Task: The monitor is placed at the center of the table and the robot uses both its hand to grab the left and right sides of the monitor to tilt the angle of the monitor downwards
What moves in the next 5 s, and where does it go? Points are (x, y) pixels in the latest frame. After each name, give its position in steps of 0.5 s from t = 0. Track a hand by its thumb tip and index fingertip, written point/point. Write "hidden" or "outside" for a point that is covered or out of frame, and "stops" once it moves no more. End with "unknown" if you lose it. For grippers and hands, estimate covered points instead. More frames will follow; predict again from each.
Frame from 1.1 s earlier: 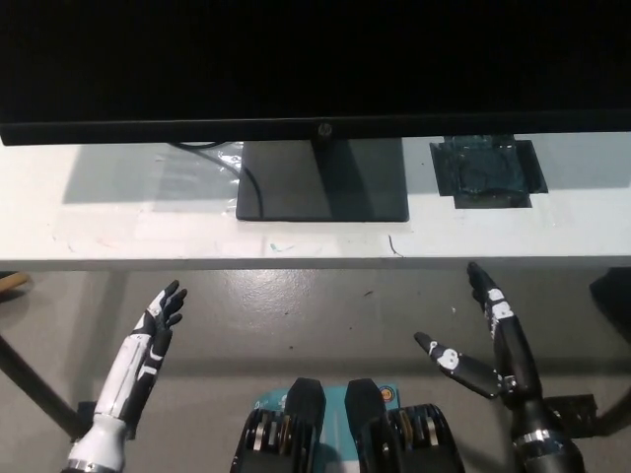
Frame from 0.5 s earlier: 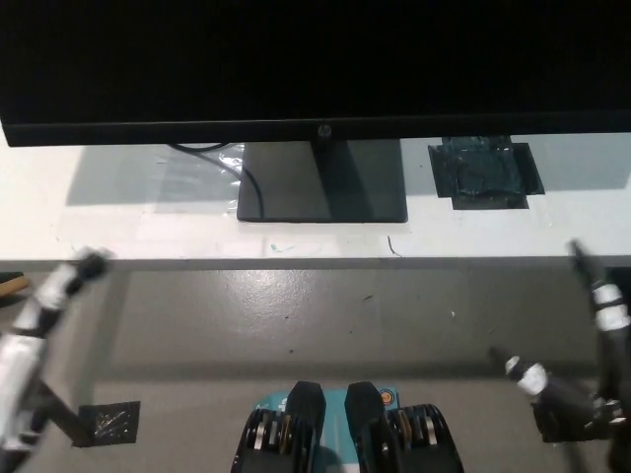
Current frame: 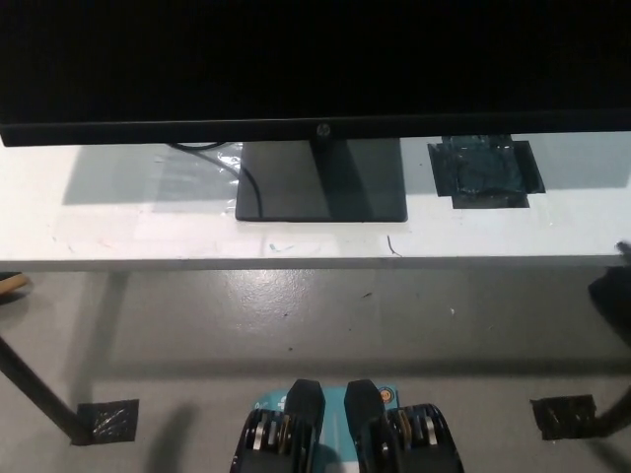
left robot hand: outside outside outside outside outside outside outside outside (41, 75)/(6, 36) (56, 106)/(16, 56) (49, 107)/(20, 59)
right robot hand: (618, 245)/(629, 202) outside outside (600, 77)/(629, 25) (600, 84)/(629, 32) (606, 99)/(629, 45) (609, 105)/(629, 52) (608, 110)/(629, 57) (604, 110)/(629, 57) (594, 103)/(626, 53) (577, 97)/(618, 49)

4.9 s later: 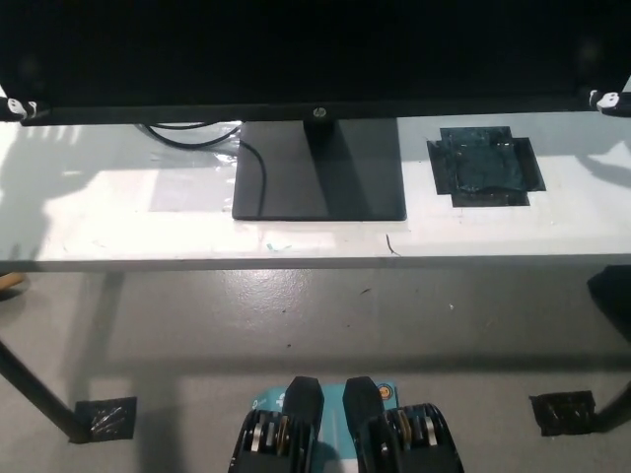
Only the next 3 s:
left robot hand: (49, 107)/(20, 59) (50, 104)/(24, 59) (54, 97)/(28, 54) (67, 143)/(17, 87) (75, 246)/(41, 207) (84, 326)/(68, 276) (164, 333)/(174, 278)
right robot hand: (579, 98)/(619, 49) (572, 94)/(613, 47) (570, 85)/(611, 41) (584, 113)/(624, 72) (586, 223)/(629, 185) (564, 309)/(610, 247) (447, 334)/(508, 253)

